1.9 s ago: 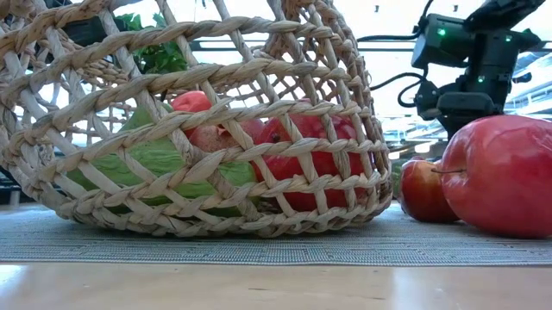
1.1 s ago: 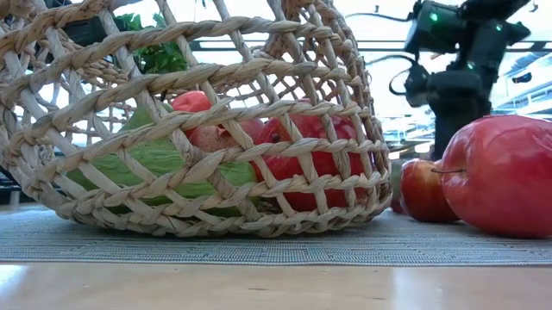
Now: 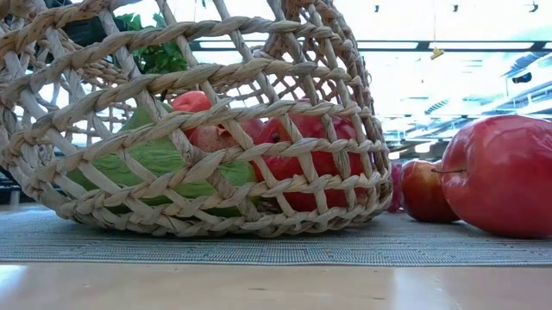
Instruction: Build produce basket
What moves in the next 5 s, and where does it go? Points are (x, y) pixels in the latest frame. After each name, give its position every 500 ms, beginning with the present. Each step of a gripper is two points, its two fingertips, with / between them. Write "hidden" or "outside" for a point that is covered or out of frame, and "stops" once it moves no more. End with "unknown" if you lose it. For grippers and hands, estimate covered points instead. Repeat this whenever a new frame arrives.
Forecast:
large red apple: (509, 176) (545, 170) (506, 172) (544, 168) hidden hidden hidden hidden hidden (526, 65) (400, 27)
small red-yellow apple: (434, 190) (457, 186) hidden hidden hidden hidden hidden hidden hidden hidden hidden
black robot gripper: outside (392, 59)/(434, 58) (465, 100)/(493, 89) (494, 142)/(521, 138) (481, 107)/(504, 96) outside outside outside outside (439, 75)/(535, 55) (347, 30)/(416, 17)

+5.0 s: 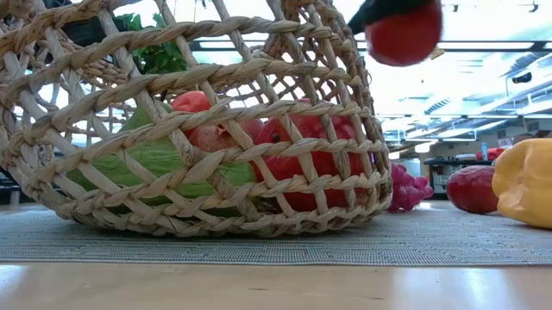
large red apple: (403, 28) (357, 2) hidden hidden hidden (334, 0) (330, 0) hidden hidden hidden hidden
black robot gripper: (348, 32)/(418, 17) (333, 2)/(380, 9) outside outside outside (315, 0)/(353, 24) outside (310, 30)/(340, 43) (306, 30)/(337, 43) outside outside

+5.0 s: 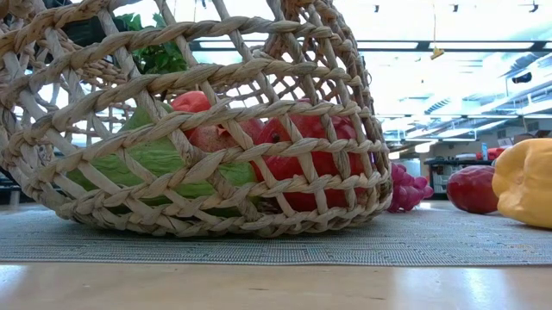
large red apple: hidden hidden hidden hidden hidden (231, 0) (219, 0) (187, 24) (186, 51) (191, 64) (161, 97)
black robot gripper: outside outside outside outside outside outside outside (164, 2)/(177, 22) (147, 28)/(170, 46) (144, 54)/(172, 65) outside

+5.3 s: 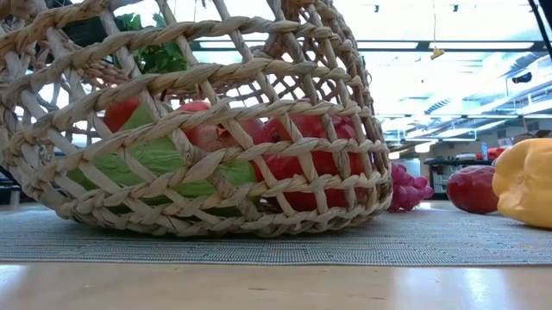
black robot gripper: outside outside (347, 67)/(367, 74) (434, 99)/(492, 84) (468, 124)/(537, 111) (487, 154)/(550, 146) (503, 182)/(550, 182) (509, 190)/(549, 196) (509, 189)/(544, 195) outside outside

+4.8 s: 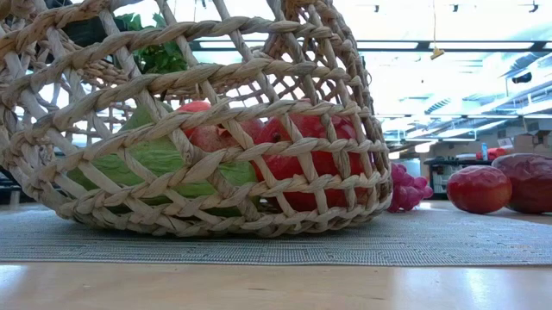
yellow bell pepper: hidden hidden hidden hidden (247, 0) (243, 0) (228, 0) (202, 0) (190, 0) (198, 0) (219, 0)

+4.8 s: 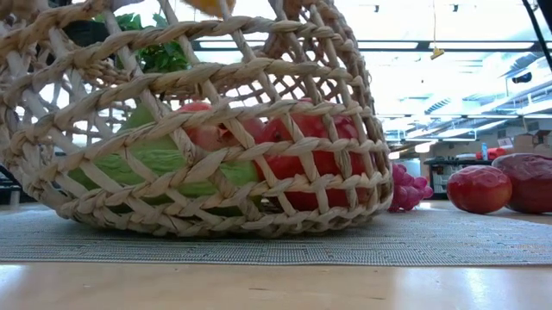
yellow bell pepper: (208, 0) (235, 0) hidden hidden hidden hidden hidden hidden (214, 0) hidden (198, 0)

